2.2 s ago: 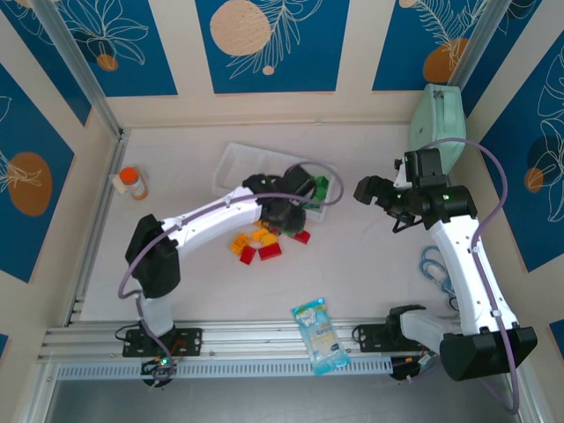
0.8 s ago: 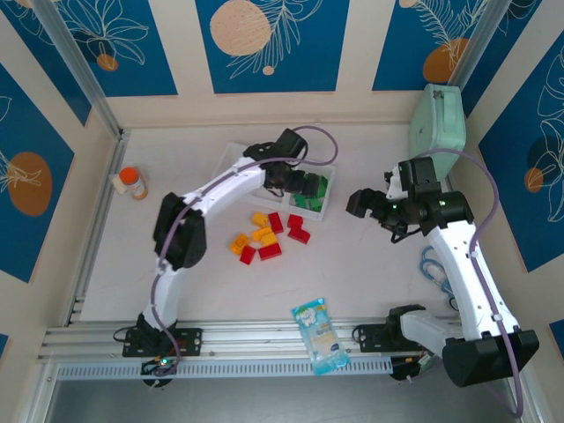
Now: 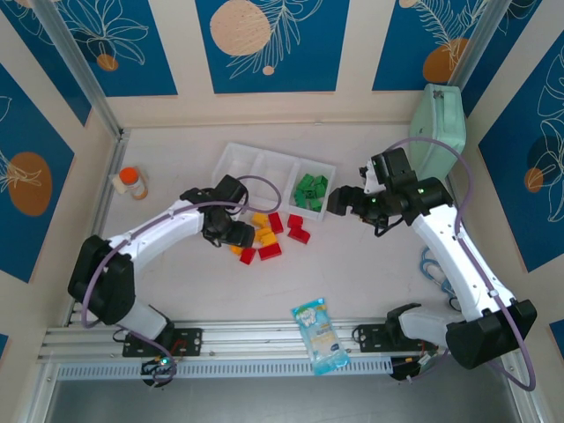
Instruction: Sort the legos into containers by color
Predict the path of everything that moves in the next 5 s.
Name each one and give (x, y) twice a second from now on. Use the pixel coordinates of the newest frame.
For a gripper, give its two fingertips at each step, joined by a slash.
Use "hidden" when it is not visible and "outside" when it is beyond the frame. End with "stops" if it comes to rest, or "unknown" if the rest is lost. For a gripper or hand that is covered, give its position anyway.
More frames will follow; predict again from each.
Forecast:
yellow lego brick: (240, 244) (240, 244) (237, 242) (235, 239) (234, 238) hidden hidden (277, 178) stops
robot's left gripper: (224, 237)/(246, 242) (226, 240)/(244, 244) (232, 238)/(246, 243) (230, 247)/(240, 250) (239, 214)/(248, 215) (264, 172)/(273, 173) (268, 173)/(279, 174) (252, 178)/(279, 181) (224, 220)/(253, 222) (218, 257)/(248, 252) (227, 260)/(253, 256)
robot's right gripper: (333, 208)/(361, 216) (336, 209)/(365, 217) (336, 205)/(365, 214) (334, 204)/(363, 213) (337, 204)/(365, 215) (343, 206)/(371, 217) (345, 205)/(374, 216) (343, 205)/(371, 217) (331, 208)/(360, 218) (314, 213)/(343, 220) (315, 218)/(345, 223)

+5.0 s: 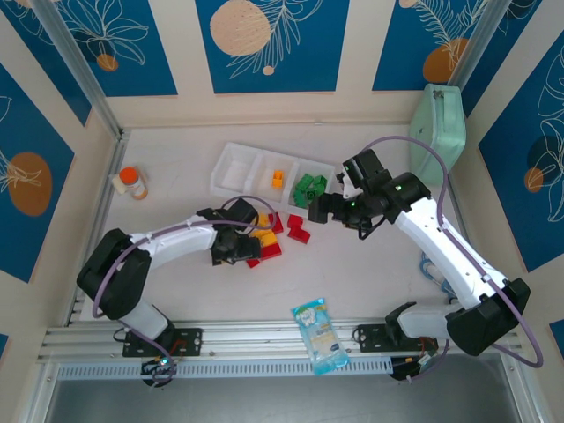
small red lego brick: (251, 259) (251, 259) (248, 262) (245, 260) (244, 262) (245, 265) (245, 265) (244, 262) (243, 258) (243, 254) (242, 252)
long red lego brick: (270, 251) (270, 251) (264, 255) (262, 253) (262, 257) (263, 261) stops
robot's left gripper: (228, 260)/(253, 256) (240, 256)/(260, 253) (240, 259)/(253, 257) (240, 259)/(249, 257) (241, 256)/(249, 255) (240, 262)/(253, 261) (236, 261)/(252, 260) (232, 272)/(247, 271) (232, 275)/(245, 275) (230, 255)/(248, 253) (233, 252)/(251, 248)

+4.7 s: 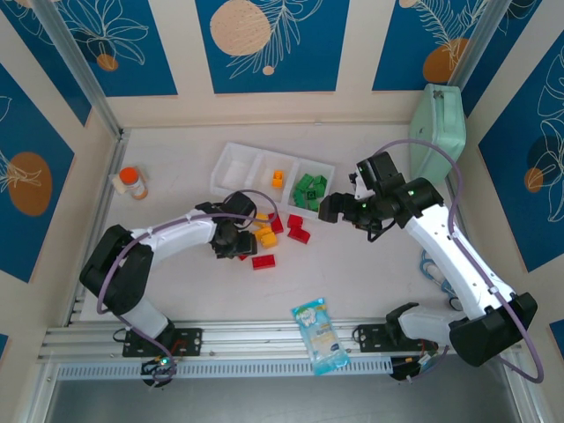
small red lego brick: (242, 253) (241, 252) (237, 253) (235, 249) hidden (234, 173) (237, 174) (241, 175) stops
robot's left gripper: (232, 254)/(250, 252) (233, 253)/(251, 248) (232, 254)/(243, 251) (232, 249)/(240, 247) (229, 175)/(238, 175) (228, 171)/(239, 172) (220, 179)/(248, 177) (248, 243)/(272, 259) (252, 253)/(271, 270) (258, 261)/(265, 269) (248, 260)/(255, 264)
robot's right gripper: (325, 216)/(355, 223) (326, 216)/(356, 223) (328, 217)/(358, 225) (329, 216)/(359, 224) (332, 214)/(361, 223) (339, 216)/(369, 226) (333, 211)/(363, 220) (321, 205)/(352, 213) (343, 204)/(374, 216) (345, 211)/(376, 223) (347, 211)/(378, 224)

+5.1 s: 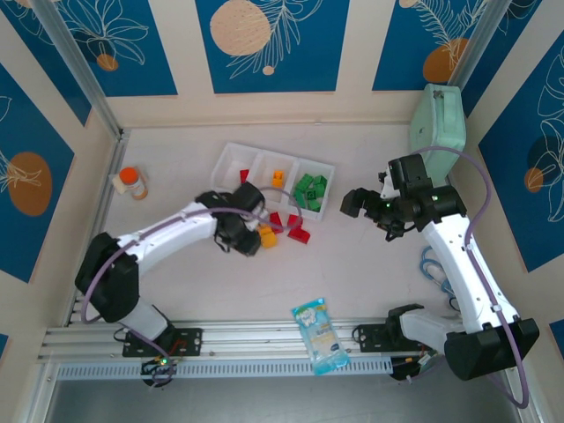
robot's left gripper: (245, 245)/(252, 249) (227, 179)/(234, 181) (227, 175)/(234, 175) (216, 177)/(242, 178) (212, 215)/(241, 215) (246, 246)/(272, 243) (256, 247)/(280, 243) (257, 246)/(270, 245) (239, 219)/(252, 218) (212, 159)/(225, 156) (226, 162)/(239, 159)
robot's right gripper: (347, 210)/(378, 223) (351, 207)/(381, 220) (356, 208)/(386, 221) (346, 211)/(375, 222) (331, 212)/(360, 222) (321, 212)/(351, 221) (338, 211)/(368, 222) (341, 215)/(371, 227) (342, 215)/(371, 227) (342, 214)/(372, 226) (348, 218)/(378, 229)

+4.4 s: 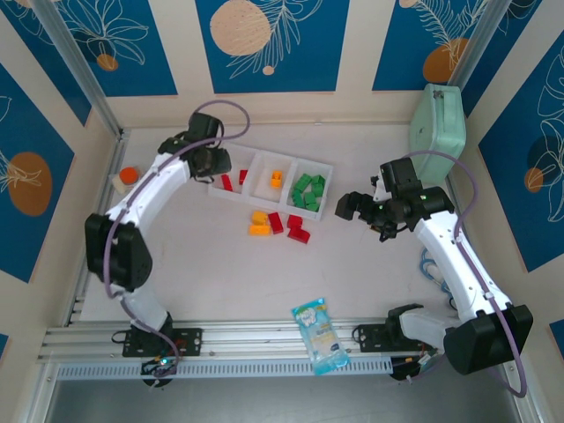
white three-compartment tray: (271, 181) (270, 181) (270, 181) (270, 181) (270, 181) (270, 181) (270, 181) (274, 185) (281, 191) stops
green lego brick: (309, 198) (309, 198) (309, 198) (309, 198) (309, 198) (309, 198) (310, 198) (315, 197) (323, 195) stops
pile of green lego bricks: (308, 192) (308, 192) (308, 192) (308, 192) (308, 192) (308, 192) (308, 192) (312, 192) (319, 189) stops
yellow lego brick: (276, 180) (276, 180) (276, 180) (276, 180) (276, 180) (276, 180) (276, 180) (279, 183) (284, 189) stops
small red lego brick: (242, 176) (242, 176) (242, 176) (241, 176) (241, 176) hidden (242, 178) (246, 186) (252, 198) stops
long red lego brick: (227, 182) (227, 182) (227, 182) (227, 182) (227, 182) (227, 182) (227, 184) (229, 194) (237, 210) stops
small yellow lego brick: hidden hidden hidden hidden (237, 165) (237, 165) (237, 166) (237, 175) (239, 188) stops
small yellow lego brick: (260, 218) (260, 218) (260, 218) (260, 218) (260, 218) (260, 218) (260, 218) (259, 221) (260, 229) stops
robot's left gripper: (210, 168)/(223, 165) (224, 162)/(236, 159) (224, 160)/(247, 154) (215, 191)/(242, 185) (226, 227)/(254, 225) (225, 168)/(250, 166) (196, 160)/(213, 157) (202, 170)/(211, 167) (206, 204)/(218, 200) (213, 154)/(238, 166) (234, 178)/(246, 185)

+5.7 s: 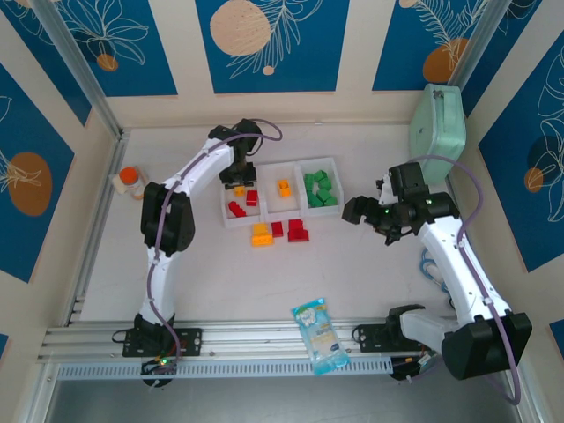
green lego brick: (323, 195) (323, 195) (323, 195) (323, 195) (323, 193) (322, 186) (319, 178) stops
pile of green lego bricks: (319, 189) (319, 189) (319, 189) (319, 189) (319, 188) (317, 182) (315, 175) stops
yellow lego brick: (284, 189) (284, 189) (284, 189) (284, 189) (284, 187) (282, 183) (281, 179) stops
small yellow lego brick: (239, 188) (240, 189) (240, 189) (240, 189) (240, 189) (240, 188) (240, 187) (241, 186) (243, 185) hidden (280, 182)
robot's left gripper: (235, 188)/(245, 187) (234, 188)/(245, 186) (233, 189)/(245, 187) (233, 189)/(245, 186) (234, 190)/(246, 187) (229, 191)/(242, 187) (234, 190)/(244, 187) (234, 192)/(247, 188) (241, 189)/(248, 187) (251, 165)/(259, 163) (273, 179)/(287, 177)

